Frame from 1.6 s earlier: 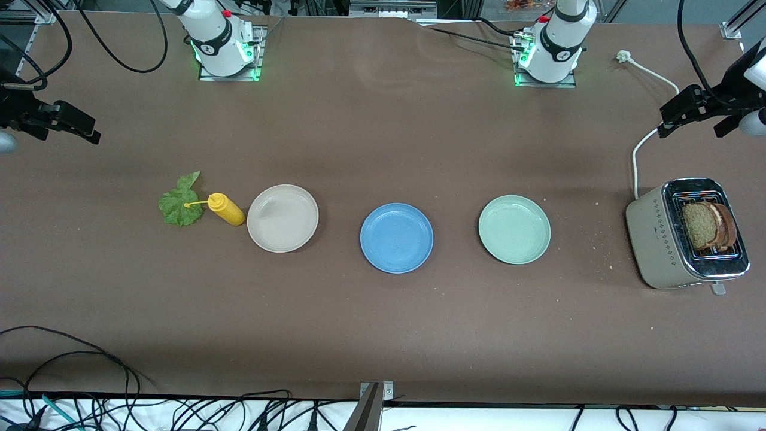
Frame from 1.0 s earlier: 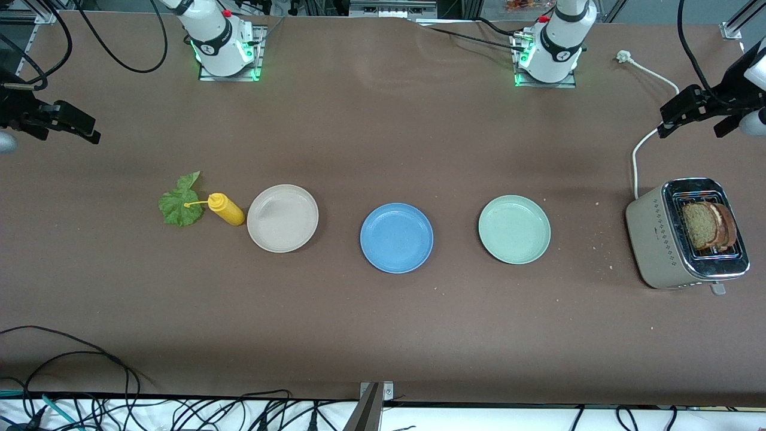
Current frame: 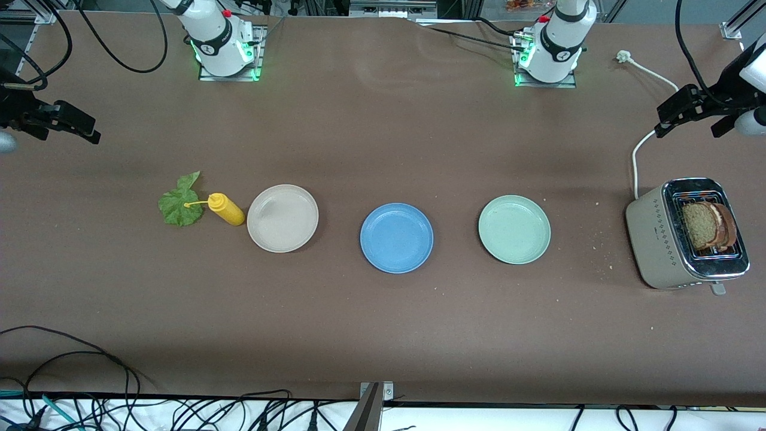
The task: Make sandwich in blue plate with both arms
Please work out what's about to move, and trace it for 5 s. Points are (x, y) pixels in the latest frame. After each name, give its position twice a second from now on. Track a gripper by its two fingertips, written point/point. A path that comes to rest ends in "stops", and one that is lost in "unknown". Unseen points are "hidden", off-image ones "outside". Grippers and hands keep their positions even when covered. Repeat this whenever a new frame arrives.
robot's left gripper: (658, 133)/(710, 133) (657, 132)/(709, 132) (657, 132)/(709, 132) (659, 132)/(711, 132) (660, 133)/(712, 132) (657, 156)/(705, 154) (668, 190)/(713, 184) (678, 208)/(723, 200) (685, 218)/(728, 213) (686, 224)/(726, 219) (687, 224)/(721, 221)

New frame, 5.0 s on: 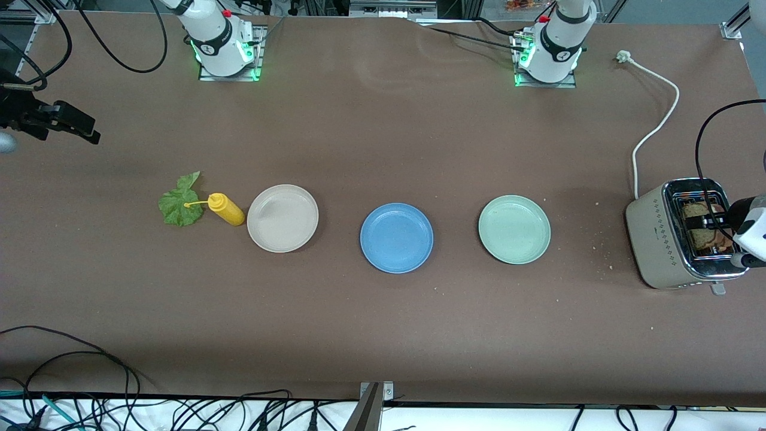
bread slice: (700, 226) (700, 226) (709, 218) (725, 203) (696, 208) (625, 209) (543, 208) (464, 209) (412, 220) (392, 229) (390, 234)
robot's left gripper: (687, 224)/(721, 221) (699, 224)/(705, 223) (720, 219)/(725, 219) (744, 190)/(749, 190) (720, 193)/(725, 194) (656, 192)/(660, 193) (576, 195)/(579, 196) (475, 198)/(478, 198) (416, 212)/(419, 212) (400, 222)/(403, 222) (398, 226)/(401, 226)

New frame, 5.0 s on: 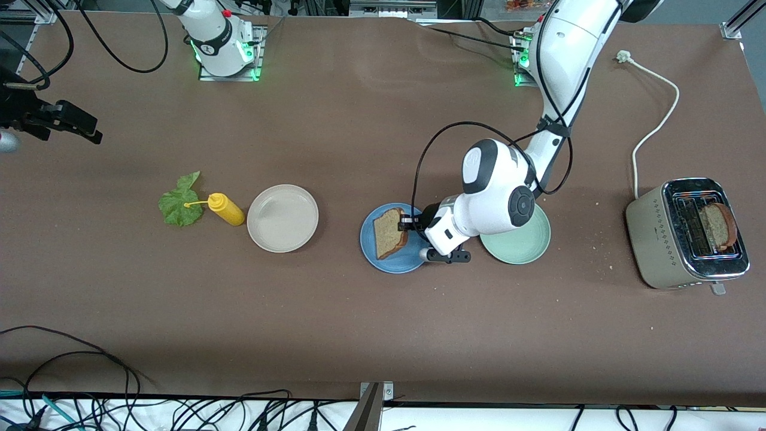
green lettuce leaf: (181, 202) (181, 202) (181, 202) (181, 202) (181, 202) (181, 202) (180, 202) (177, 201) (171, 200) (165, 200) (161, 199)
robot's left gripper: (398, 226)/(401, 226) (397, 231)/(400, 231) (407, 239)/(418, 241) (419, 251)/(446, 254) (469, 270)/(497, 271) (523, 242)/(558, 248) (589, 182)/(631, 190) (643, 150)/(693, 154) (641, 140)/(689, 141) stops
robot's right gripper: (49, 136)/(97, 140) (50, 136)/(97, 140) (49, 136)/(97, 140) (58, 143)/(104, 147) (69, 161)/(112, 165) (112, 191)/(147, 194) (150, 191)/(181, 193) (160, 196)/(188, 197) (170, 199)/(180, 200) (162, 198)/(169, 198) (153, 196)/(162, 196)

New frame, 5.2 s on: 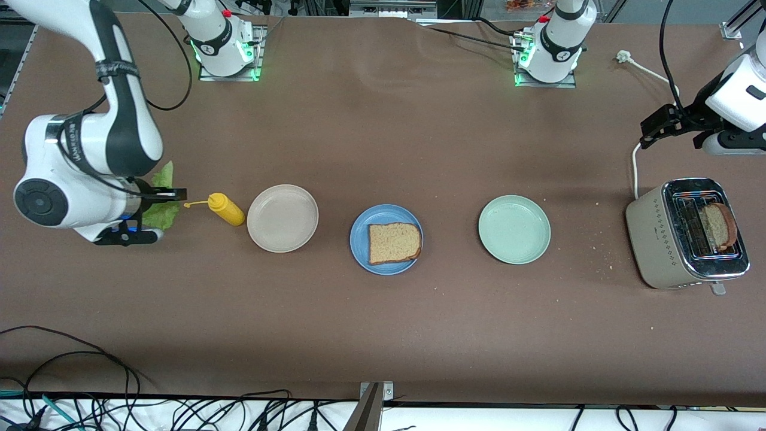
green lettuce leaf: (159, 199) (246, 193) (326, 211) (381, 239) (395, 247) stops
robot's right gripper: (161, 194)/(170, 194) (238, 184)/(247, 183) (327, 210)/(335, 208) (375, 238)/(381, 235) (373, 243)/(394, 232) (340, 236)/(372, 221) (257, 205)/(295, 193) (166, 178)/(203, 163) (129, 187)/(155, 163) (142, 205)/(153, 175) (178, 215)/(182, 182)

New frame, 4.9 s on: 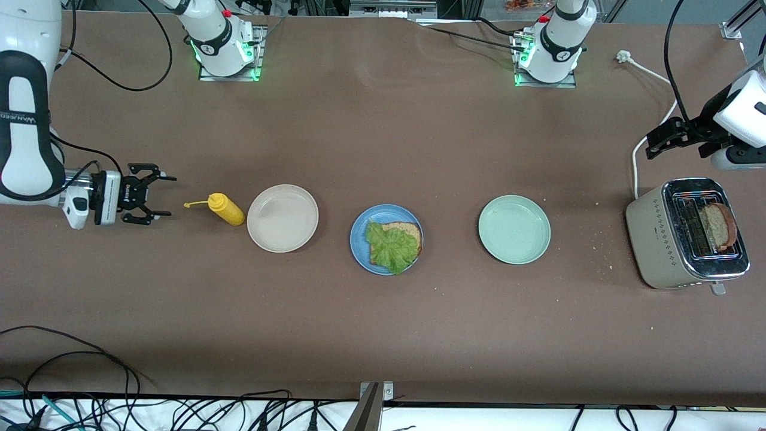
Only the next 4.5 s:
yellow mustard bottle: (225, 208) (225, 208) (225, 208) (222, 209) (214, 212) (206, 214) (214, 227) (243, 231) (285, 225) (301, 214)
robot's left gripper: (649, 154)/(698, 153) (649, 155)/(698, 154) (649, 155)/(698, 154) (655, 155)/(706, 153) (647, 139)/(697, 138) (645, 135)/(695, 134) (641, 135)/(691, 135) (636, 136)/(685, 136) (631, 134)/(682, 136) (638, 136)/(689, 137)
robot's right gripper: (171, 212)/(176, 180) (200, 222)/(203, 190) (217, 223)/(218, 191) (229, 221)/(229, 193) (232, 211)/(231, 202) (214, 213)/(214, 211) (215, 229)/(215, 227) (238, 232)/(239, 231) (275, 227)/(276, 225) (306, 218)/(307, 217)

